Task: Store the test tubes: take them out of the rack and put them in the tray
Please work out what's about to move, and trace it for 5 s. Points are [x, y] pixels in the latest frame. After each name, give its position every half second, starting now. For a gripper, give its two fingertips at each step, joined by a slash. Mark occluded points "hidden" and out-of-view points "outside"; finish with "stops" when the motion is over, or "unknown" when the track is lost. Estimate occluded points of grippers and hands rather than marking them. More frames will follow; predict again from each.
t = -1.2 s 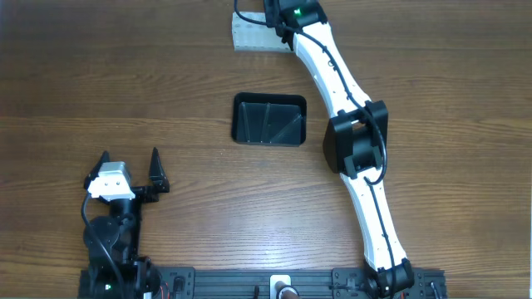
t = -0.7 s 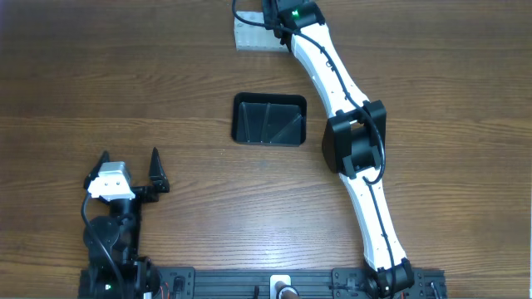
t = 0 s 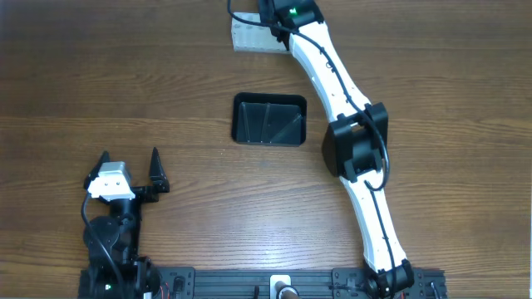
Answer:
clear test tube: hidden hidden [283, 91] [273, 107] [271, 117] [270, 120] [274, 121] [280, 123] stops
right gripper: [274, 19]/[281, 19] [299, 25]/[306, 25] [279, 71]/[286, 72] [271, 86]/[278, 87] [269, 96]/[275, 96] [267, 99]/[274, 100] [256, 101]/[284, 102] [249, 85]/[298, 82] [288, 87]/[338, 83] [344, 91]/[401, 91] [358, 99]/[417, 99]

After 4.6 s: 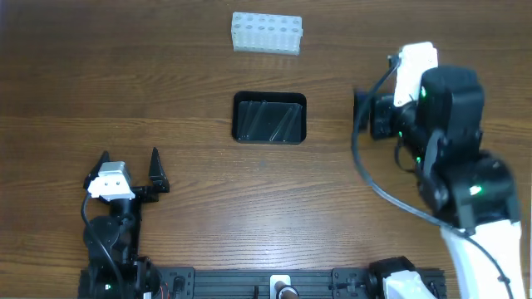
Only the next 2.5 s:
right gripper: [356, 91]/[415, 93] [359, 100]/[417, 100] [348, 162]/[398, 159] [356, 154]/[406, 151] [358, 153]/[409, 150] [359, 152]/[411, 149]

